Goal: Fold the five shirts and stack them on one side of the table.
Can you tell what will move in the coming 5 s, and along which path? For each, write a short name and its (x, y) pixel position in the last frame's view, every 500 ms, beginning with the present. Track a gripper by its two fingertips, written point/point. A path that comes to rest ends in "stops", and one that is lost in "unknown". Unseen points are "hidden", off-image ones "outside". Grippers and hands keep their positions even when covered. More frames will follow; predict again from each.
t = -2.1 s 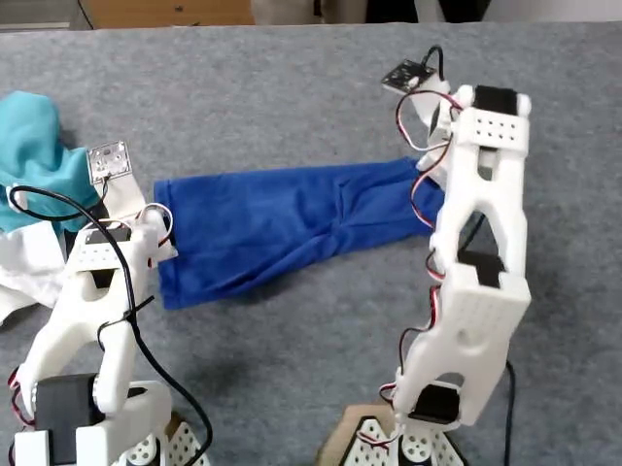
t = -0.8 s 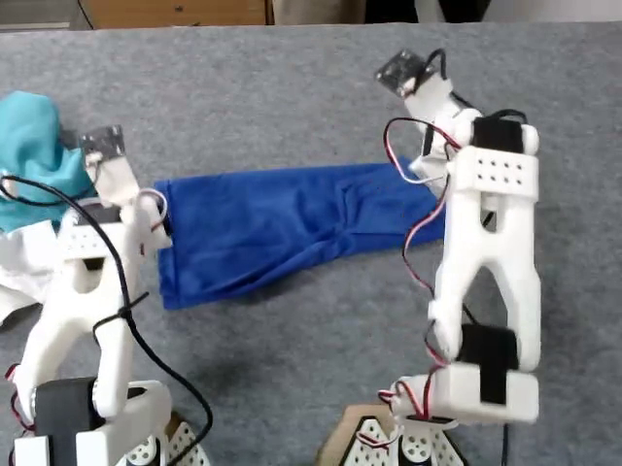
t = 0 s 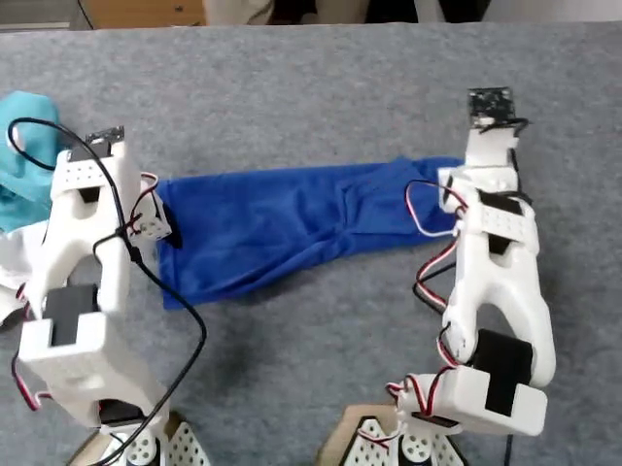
blue shirt: (294, 225) (291, 226) (296, 225) (329, 218) (361, 211) (386, 206) (395, 204) (398, 205) (395, 210) (395, 211) (405, 216)
left gripper: (135, 254)/(180, 247) (143, 252)/(175, 247) (167, 247)/(188, 245) (255, 231)/(271, 230) (342, 214)/(354, 216) (407, 211)/(415, 214) (429, 225)/(440, 230) (410, 217)/(434, 225) (357, 177)/(376, 178) (325, 174)/(336, 173) (321, 178)/(330, 177)
right gripper: (459, 225)/(484, 225) (460, 226)/(486, 226) (470, 228)/(495, 229) (510, 231)/(534, 236) (551, 233)/(572, 242) (584, 241)/(604, 254) (603, 254)/(620, 268) (599, 248)/(618, 261) (580, 215)/(604, 227) (493, 177)/(526, 182) (458, 175)/(489, 173)

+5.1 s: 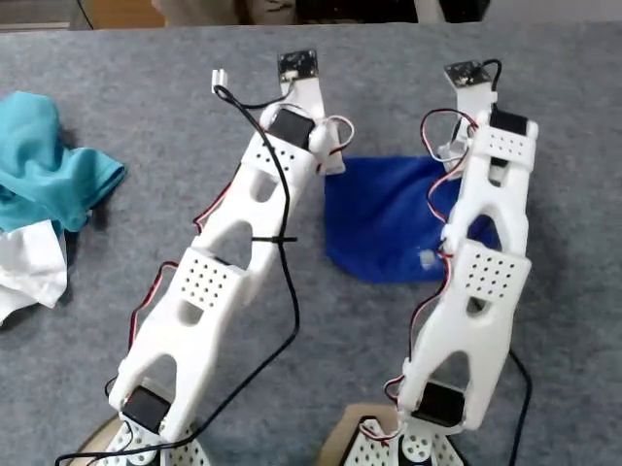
left gripper: (322, 179)/(330, 178) (328, 181)/(339, 180) (317, 182)/(327, 180) (309, 182)/(318, 180) (308, 196)/(319, 196) (311, 191)/(321, 193) (320, 195)/(329, 197) (312, 191)/(322, 193) (299, 189)/(309, 190) (299, 189)/(310, 190) (298, 188)/(316, 185)
right gripper: (455, 177)/(484, 174) (468, 162)/(501, 159) (462, 173)/(492, 171) (455, 167)/(486, 166) (444, 171)/(473, 168) (455, 154)/(486, 152) (498, 156)/(529, 160) (476, 204)/(507, 210) (472, 238)/(499, 243) (474, 245)/(501, 250) (478, 244)/(506, 249)

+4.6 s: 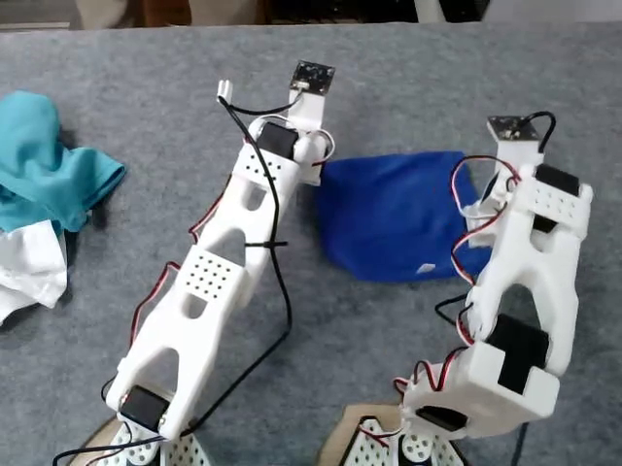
left gripper: (299, 189)/(311, 190) (298, 187)/(317, 183) (296, 185)/(322, 176) (296, 184)/(325, 173) (296, 184)/(327, 171) (300, 185)/(332, 170) (309, 186)/(345, 170) (316, 192)/(346, 180) (325, 194)/(340, 190) (328, 195)/(338, 194) (328, 196)/(337, 195)
right gripper: (474, 246)/(502, 250) (479, 243)/(507, 249) (483, 240)/(512, 247) (469, 241)/(501, 250) (450, 243)/(486, 255) (438, 243)/(476, 257) (437, 241)/(475, 256) (438, 240)/(475, 255) (442, 237)/(478, 251) (440, 230)/(476, 245) (434, 221)/(472, 237)

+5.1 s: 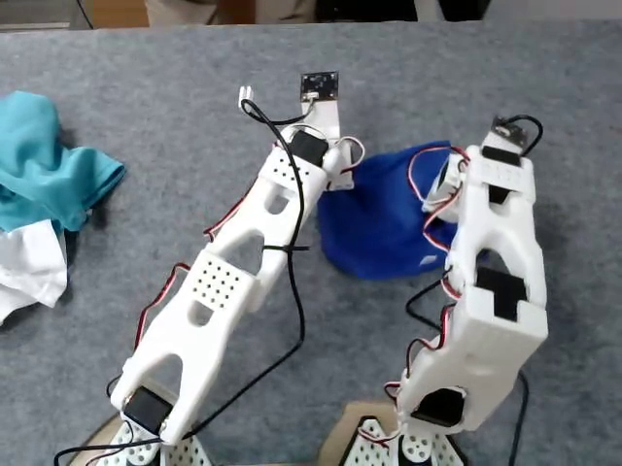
blue shirt: (398, 211) (395, 211) (390, 211) (385, 214) (424, 231) (470, 281) (516, 330) (550, 365) stops
left gripper: (328, 196)/(337, 195) (325, 196)/(335, 195) (321, 195)/(331, 194) (317, 196)/(327, 195) (350, 204)/(360, 203) (402, 248)/(411, 248) (453, 291)/(463, 294) (478, 302)/(494, 304) (421, 221)/(458, 214) (218, 130)/(255, 118) (29, 210)/(57, 193)
right gripper: (432, 218)/(471, 235) (429, 220)/(466, 234) (428, 219)/(463, 230) (430, 216)/(452, 223) (470, 221)/(490, 230) (519, 291)/(533, 301) (568, 361)/(577, 372) (607, 408)/(611, 423) (614, 382)/(620, 411) (565, 257)/(590, 274) (469, 239)/(500, 245)

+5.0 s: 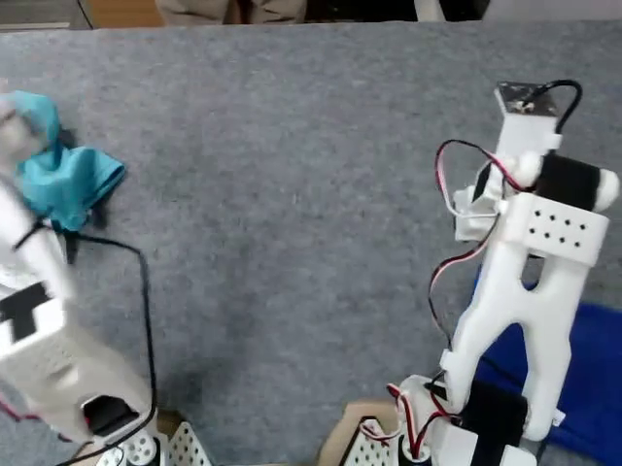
white shirt: (21, 269) (21, 269) (18, 268) (31, 245) (192, 196) (212, 267) (182, 269) (182, 269) (181, 270) (208, 255) (288, 208)
left gripper: (31, 206)/(60, 189) (0, 267)/(10, 248) (0, 262)/(0, 255) (5, 229)/(14, 224) (154, 214)/(190, 207) (175, 233)/(241, 218) (70, 225)/(105, 203) (45, 234)/(74, 218) (13, 240)/(37, 221) (18, 237)/(42, 219) (79, 221)/(106, 208)
right gripper: (471, 239)/(502, 246) (429, 239)/(461, 241) (426, 231)/(460, 235) (426, 232)/(459, 233) (437, 208)/(472, 201) (369, 183)/(400, 179) (266, 187)/(296, 176) (219, 213)/(247, 197) (218, 244)/(237, 230) (259, 210)/(270, 202) (359, 143)/(370, 138)

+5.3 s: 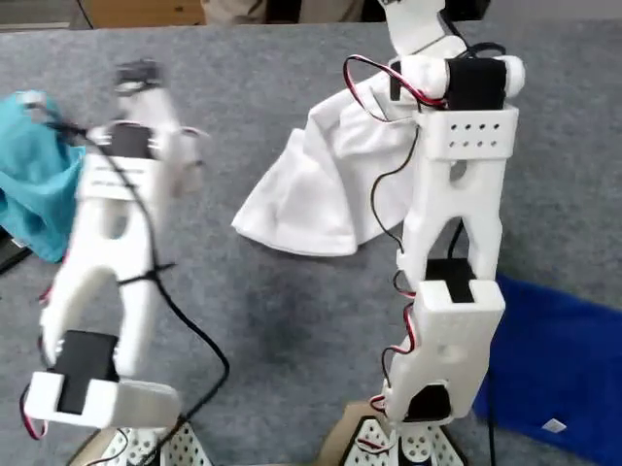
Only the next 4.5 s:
white shirt: (346, 176) (352, 176) (344, 169) (325, 152) (301, 138) (290, 149) (262, 181) stops
left gripper: (158, 205)/(189, 196) (260, 231)/(299, 218) (244, 212)/(260, 208) (194, 167)/(205, 162) (156, 120)/(166, 112) (139, 141)/(151, 134) (111, 203)/(130, 195) (90, 209)/(117, 195) (79, 209)/(109, 191) (78, 207)/(108, 190)
right gripper: (424, 121)/(434, 116) (438, 118)/(449, 113) (437, 120)/(448, 114) (436, 123)/(446, 118) (433, 125)/(444, 119) (443, 132)/(471, 117) (440, 146)/(475, 129) (324, 171)/(355, 155) (275, 188)/(306, 179) (278, 199)/(306, 190)

